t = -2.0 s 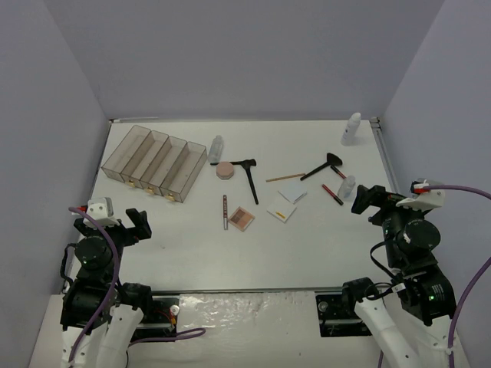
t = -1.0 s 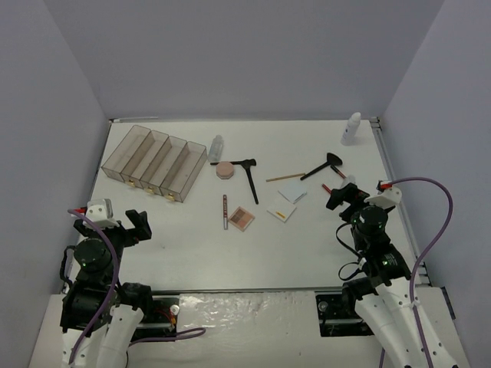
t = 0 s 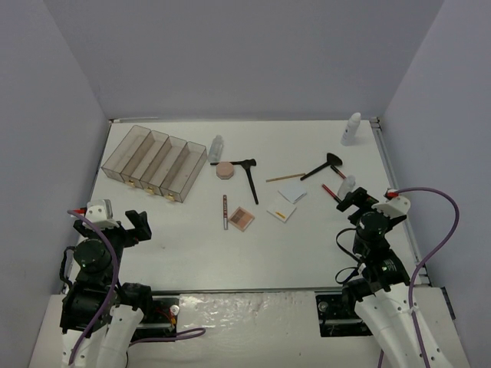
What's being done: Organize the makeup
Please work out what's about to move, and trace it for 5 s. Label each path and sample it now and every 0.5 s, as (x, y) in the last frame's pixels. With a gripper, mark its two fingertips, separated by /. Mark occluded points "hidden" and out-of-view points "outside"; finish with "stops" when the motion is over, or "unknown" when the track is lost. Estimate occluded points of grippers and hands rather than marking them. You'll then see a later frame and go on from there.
small clear plastic bottle: (347, 187) (347, 187) hidden hidden hidden hidden hidden (291, 161) (258, 182) (247, 201) (242, 211)
red lip gloss with black cap: (332, 194) (332, 194) (332, 194) (332, 194) (332, 194) (332, 194) (327, 196) (317, 199) (312, 200) stops
robot's left gripper: (111, 218)/(143, 212) (111, 218)/(143, 212) (111, 218)/(144, 212) (112, 218)/(144, 212) (112, 218)/(145, 213) (112, 218)/(145, 213) (113, 218)/(146, 212) (138, 205)/(165, 207) (195, 172)/(212, 185) (236, 182)/(247, 197) (243, 186)/(251, 195)
robot's right gripper: (350, 193)/(377, 209) (355, 198)/(381, 216) (346, 192)/(370, 204) (343, 186)/(366, 195) (332, 191)/(354, 196) (338, 186)/(356, 190) (340, 187)/(350, 189) (302, 166)/(312, 163) (238, 203)/(238, 193) (235, 211)/(234, 200) (238, 215)/(237, 204)

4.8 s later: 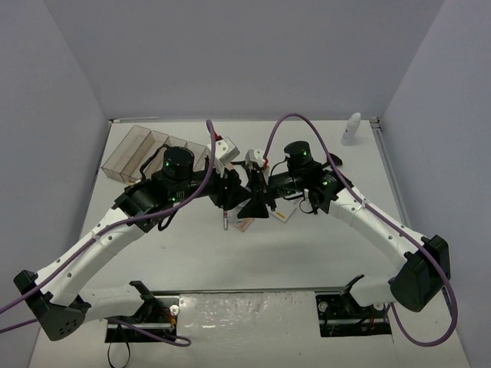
small clear plastic bottle: (242, 210) (242, 212) (241, 214) (218, 199) hidden hidden hidden hidden hidden hidden (137, 136)
robot's left gripper: (242, 184)/(251, 194) (249, 192)/(254, 199) (252, 194)/(257, 200) (223, 182)/(230, 187) (141, 136)/(149, 134) (120, 119)/(126, 116) (118, 110)/(123, 108) (125, 126)/(130, 123) (127, 126)/(138, 121) (122, 112)/(144, 106) (198, 119)/(216, 121)
robot's right gripper: (237, 214)/(236, 203) (240, 216)/(239, 206) (242, 217)/(242, 206) (245, 216)/(253, 190) (265, 204)/(288, 186) (274, 202)/(300, 187) (273, 203)/(298, 190) (274, 206)/(299, 193) (273, 206)/(298, 193) (275, 204)/(301, 190) (280, 211)/(306, 198)

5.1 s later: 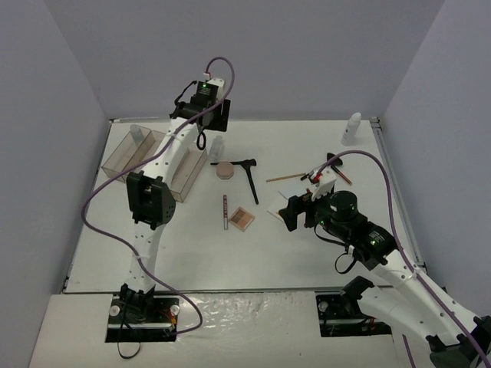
small clear plastic bottle: (216, 149) (216, 149) (217, 149) (218, 149) (219, 149) (219, 149) (219, 149) (232, 135) (243, 151) (250, 163) (251, 165)
robot's left gripper: (204, 125)/(220, 128) (210, 145)/(222, 147) (211, 150)/(222, 152) (215, 150)/(223, 151) (216, 151)/(224, 151) (215, 151)/(224, 152) (215, 154)/(223, 155) (224, 146)/(233, 148) (238, 156)/(246, 161) (245, 169)/(252, 177) (246, 173)/(253, 180)
robot's right gripper: (280, 211)/(305, 199) (278, 214)/(304, 203) (279, 217)/(304, 206) (279, 218)/(304, 208) (279, 218)/(304, 207) (279, 219)/(304, 208) (279, 219)/(304, 208) (276, 208)/(301, 196) (255, 181)/(277, 171) (245, 162)/(264, 157) (245, 165)/(254, 162)

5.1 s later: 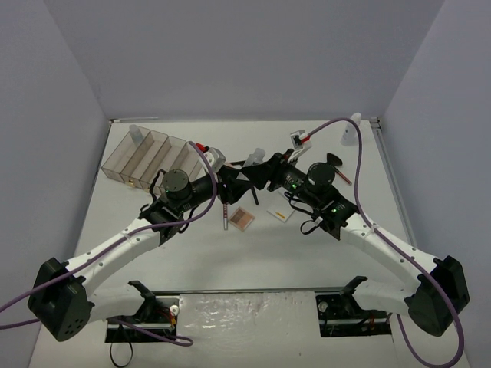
small clear plastic bottle: (251, 165) (249, 166) (254, 189) (246, 205) (245, 204) (246, 201) (246, 198) hidden hidden hidden hidden
robot's left gripper: (246, 173)/(253, 180) (245, 175)/(252, 182) (221, 169)/(237, 184) (242, 179)/(251, 194) (247, 188)/(252, 200) (250, 187)/(254, 195) (250, 184)/(255, 192) (233, 169)/(241, 175) (135, 140)/(146, 137) (107, 127)/(116, 123) (115, 134)/(123, 129)
robot's right gripper: (242, 168)/(251, 165) (242, 171)/(250, 168) (248, 195)/(254, 186) (240, 210)/(244, 199) (239, 209)/(242, 197) (239, 205)/(243, 195) (237, 208)/(243, 192) (244, 208)/(260, 185) (268, 193)/(292, 179) (269, 198)/(294, 184) (271, 198)/(296, 185)

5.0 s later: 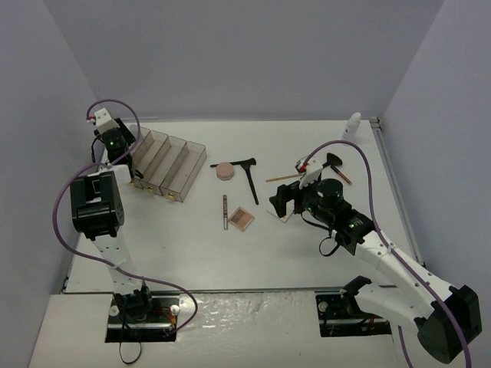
white spray bottle: (351, 129) (351, 129) (351, 129) (351, 129) (351, 129) (351, 129) (351, 129) (350, 129) (332, 131) (269, 139) (245, 193)
robot's left gripper: (115, 133)/(123, 129) (119, 141)/(129, 136) (105, 136)/(127, 123) (142, 152)/(171, 147) (151, 192)/(179, 192) (151, 200)/(179, 199) (154, 202)/(181, 201) (154, 202)/(181, 201) (159, 196)/(186, 197) (175, 159)/(200, 169) (229, 170)/(245, 188)
robot's right gripper: (271, 198)/(296, 185) (271, 198)/(296, 186) (280, 187)/(307, 179) (319, 156)/(348, 162) (339, 146)/(363, 151) (339, 132)/(362, 135) (346, 133)/(364, 135) (347, 130)/(357, 130) (337, 130)/(345, 130) (260, 150)/(267, 140) (243, 200)/(245, 188)

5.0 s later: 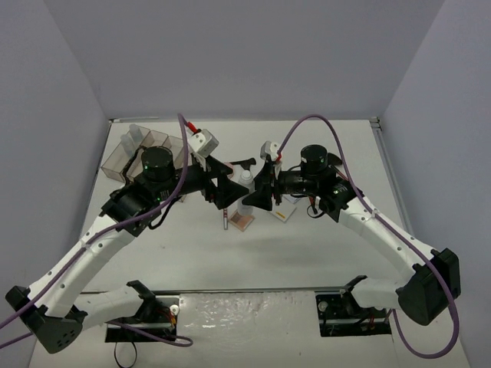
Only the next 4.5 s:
white spray bottle: (245, 193) (244, 200) (243, 200) (238, 199) (230, 199) hidden hidden hidden hidden hidden
robot's left gripper: (232, 172)/(247, 189) (247, 177)/(258, 188) (247, 182)/(255, 190) (243, 182)/(251, 190) (210, 166)/(221, 171) (122, 141)/(133, 138) (95, 128)/(105, 123) (98, 131)/(107, 126) (106, 145)/(115, 140) (100, 147)/(120, 135)
robot's right gripper: (242, 200)/(245, 189) (241, 207)/(242, 195) (240, 206)/(242, 194) (238, 210)/(241, 188) (244, 210)/(255, 187) (258, 199)/(278, 181) (257, 200)/(277, 183) (257, 202)/(277, 185) (257, 204)/(277, 187) (258, 207)/(278, 191)

